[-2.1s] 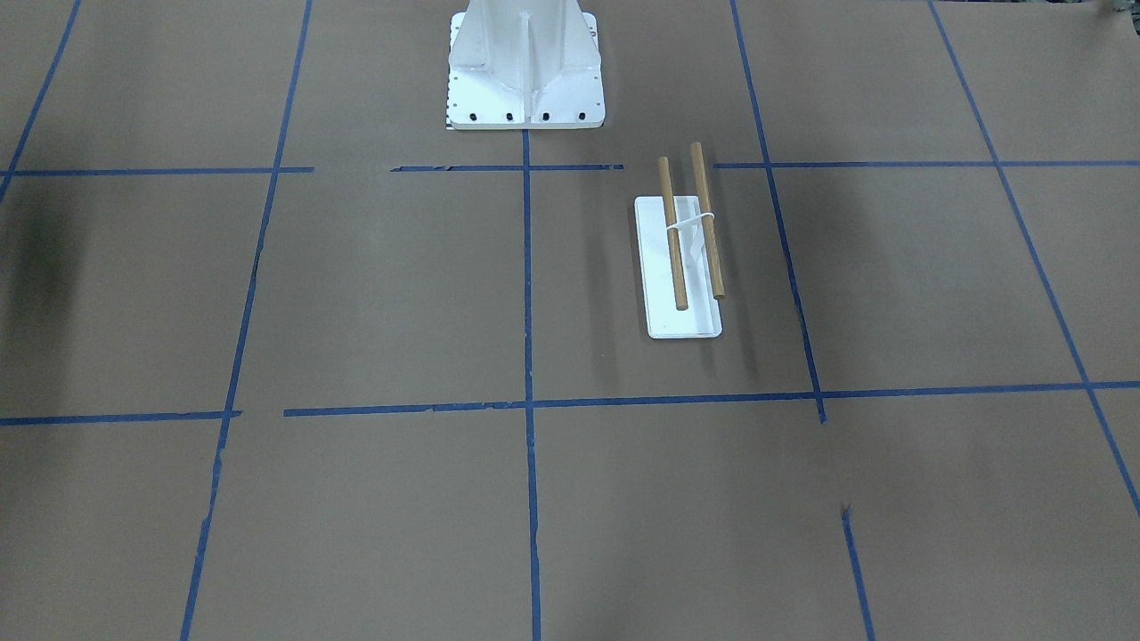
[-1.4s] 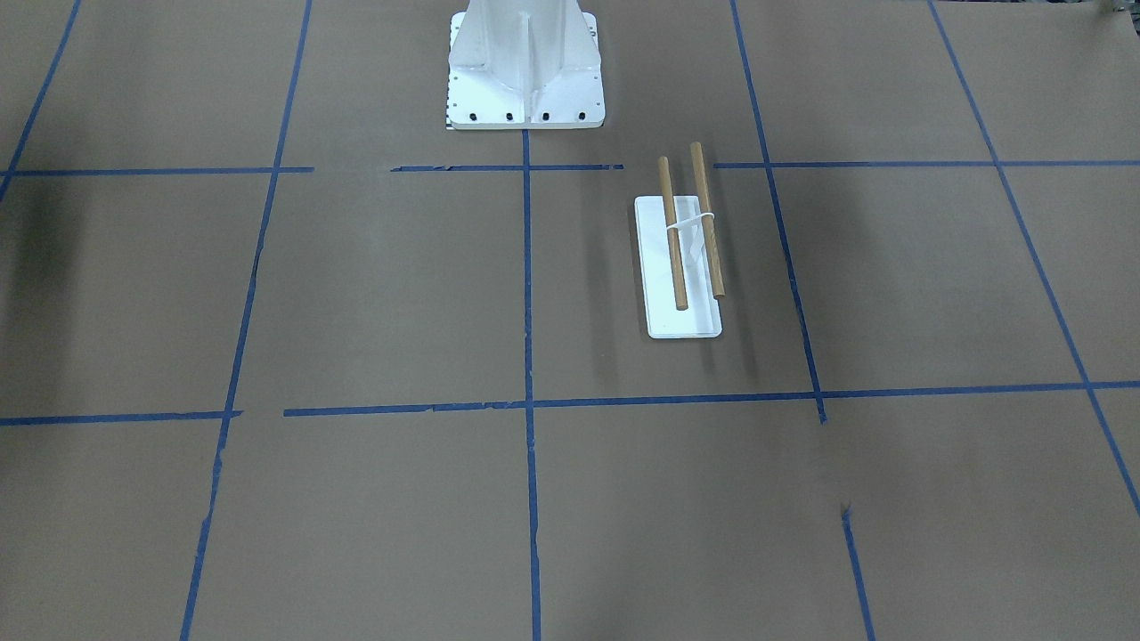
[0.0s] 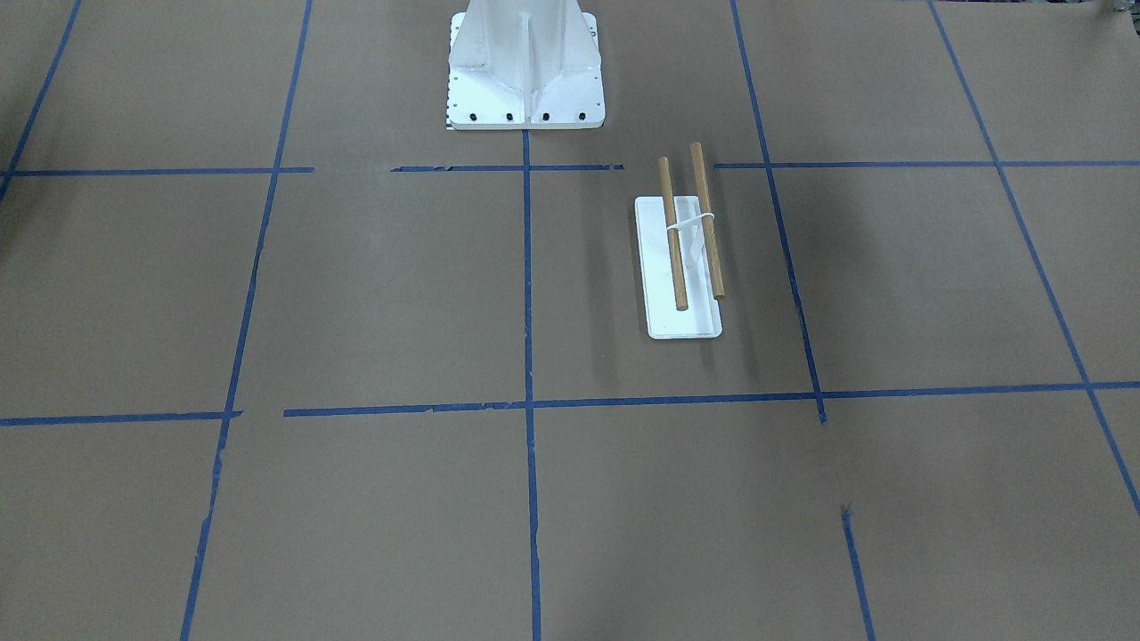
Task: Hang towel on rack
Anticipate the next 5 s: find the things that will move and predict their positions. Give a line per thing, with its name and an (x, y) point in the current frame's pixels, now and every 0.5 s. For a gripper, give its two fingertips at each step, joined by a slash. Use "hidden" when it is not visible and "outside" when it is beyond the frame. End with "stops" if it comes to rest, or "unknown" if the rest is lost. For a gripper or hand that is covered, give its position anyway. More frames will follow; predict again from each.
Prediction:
purple towel: hidden hidden hidden (57, 347) (244, 306) (505, 248) (568, 239) (581, 242) (594, 245) stops
left gripper: outside outside outside outside outside (529, 142)/(536, 137) (551, 145)/(558, 140) (578, 149)/(586, 144) (605, 152)/(614, 147) (612, 161)/(621, 156) (601, 168)/(614, 161)
right gripper: outside outside outside (1106, 242)/(1138, 255) (984, 252)/(1024, 265) (813, 266)/(864, 279) (732, 257)/(778, 267) (673, 242)/(710, 249) (614, 227)/(643, 232) (605, 222)/(623, 226) (619, 216)/(625, 221)

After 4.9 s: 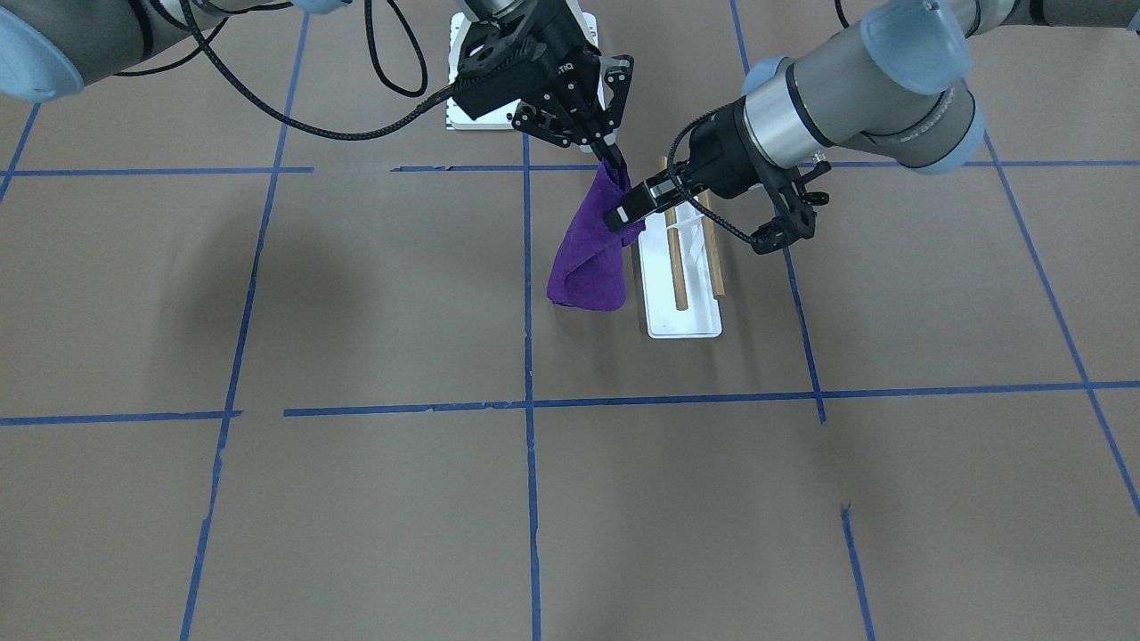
purple towel: (593, 251) (619, 247) (645, 242) (662, 237) (670, 230) (678, 224) stops
left gripper: (613, 169)/(622, 164) (534, 162)/(568, 146) (455, 155)/(515, 129) (355, 174)/(429, 149) (237, 215)/(314, 200) (118, 256)/(200, 252) outside outside outside outside outside
right gripper: (609, 219)/(616, 224) (672, 200)/(678, 205) (735, 180)/(741, 185) (805, 185)/(817, 193) (881, 211)/(906, 224) (958, 237)/(995, 254) outside outside outside outside outside

